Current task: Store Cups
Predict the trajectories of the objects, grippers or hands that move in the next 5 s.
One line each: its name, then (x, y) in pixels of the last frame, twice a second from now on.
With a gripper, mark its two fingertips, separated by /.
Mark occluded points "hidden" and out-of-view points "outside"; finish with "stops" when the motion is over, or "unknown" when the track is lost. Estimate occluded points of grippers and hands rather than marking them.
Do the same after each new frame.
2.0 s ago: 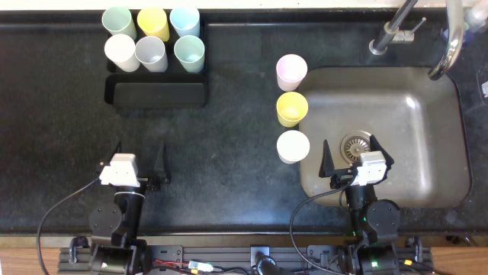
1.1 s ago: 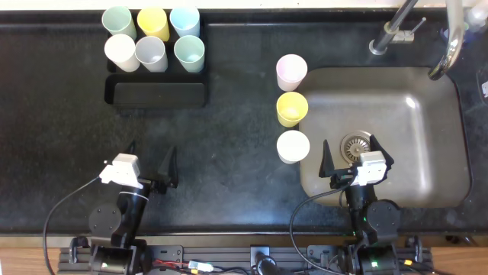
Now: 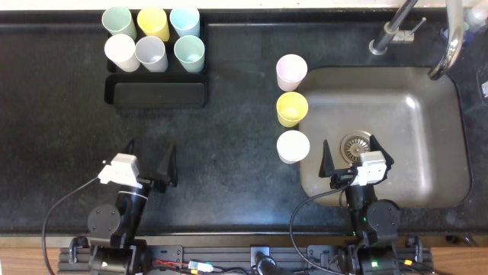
pink cup: (291, 73) (291, 73) (291, 73) (291, 73) (289, 73) (283, 71) (222, 60) (128, 59) (111, 80) stops
robot's left gripper: (135, 139)/(172, 145) (161, 91)/(199, 102) (226, 61)/(269, 62) (248, 63)/(285, 59) (256, 74)/(287, 72) (274, 74)/(275, 74) (223, 45)/(224, 45) (90, 78)/(91, 78) (91, 93)/(91, 93) (99, 92)/(99, 91) (99, 88)/(100, 87)

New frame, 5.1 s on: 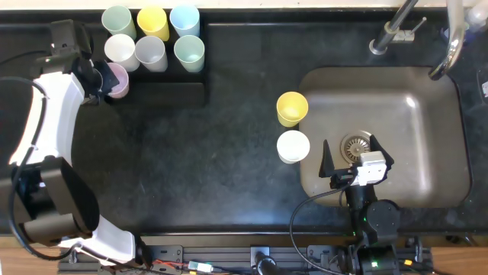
yellow cup: (291, 109) (291, 109) (291, 109) (291, 109) (290, 107) (288, 105) (223, 88) (142, 68) (138, 76) (144, 80) (147, 85)
robot's left gripper: (99, 88)/(101, 87) (98, 91)/(105, 87) (110, 67)/(145, 54) (234, 89)/(268, 87) (259, 102)/(285, 100) (272, 104)/(275, 104) (254, 84)/(254, 84) (133, 84)/(133, 84) (136, 93)/(136, 93) (141, 95)/(141, 95) (144, 100)/(145, 97)

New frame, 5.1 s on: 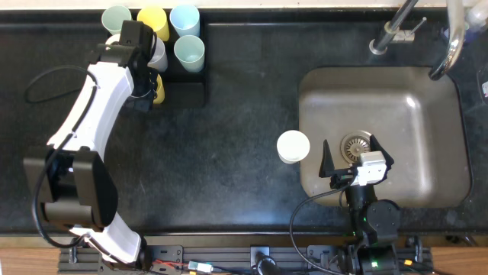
robot's left gripper: (144, 101)/(145, 96) (127, 93)/(130, 76) (66, 35)/(110, 23) (101, 107)/(146, 107) (112, 131)/(153, 132) (120, 142)/(160, 143) stops
robot's right gripper: (329, 142)/(372, 137) (329, 142)/(372, 137) (329, 142)/(372, 137) (329, 142)/(372, 137) (329, 142)/(372, 137) (329, 142)/(372, 137) (329, 142)/(372, 137) (329, 142)/(372, 137) (329, 142)/(372, 137) (328, 142)/(371, 137) (329, 122)/(374, 118)

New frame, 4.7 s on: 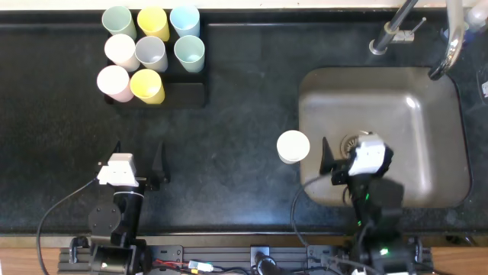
white cup: (293, 147) (293, 147) (293, 147) (293, 147) (291, 141) (270, 116) (220, 84) (195, 76) (194, 82) (191, 85) (185, 84)
robot's right gripper: (328, 139)/(371, 134) (319, 130)/(361, 126) (296, 154)/(330, 147) (310, 147)/(325, 144) (310, 140)/(310, 140) (288, 94)/(288, 94) (227, 64)/(227, 64) (212, 74)/(212, 74) (212, 82)/(212, 82) stops

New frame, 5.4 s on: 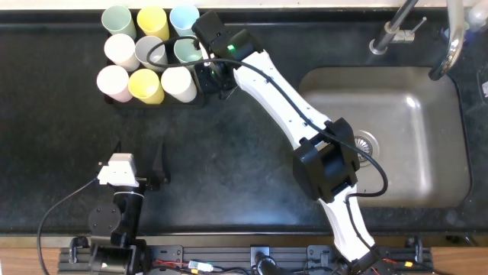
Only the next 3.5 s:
robot's right gripper: (208, 87)/(215, 84) (237, 52)/(257, 45) (347, 65)/(398, 54) (352, 129)/(410, 119) (339, 134)/(389, 128) (329, 143)/(372, 137) stops

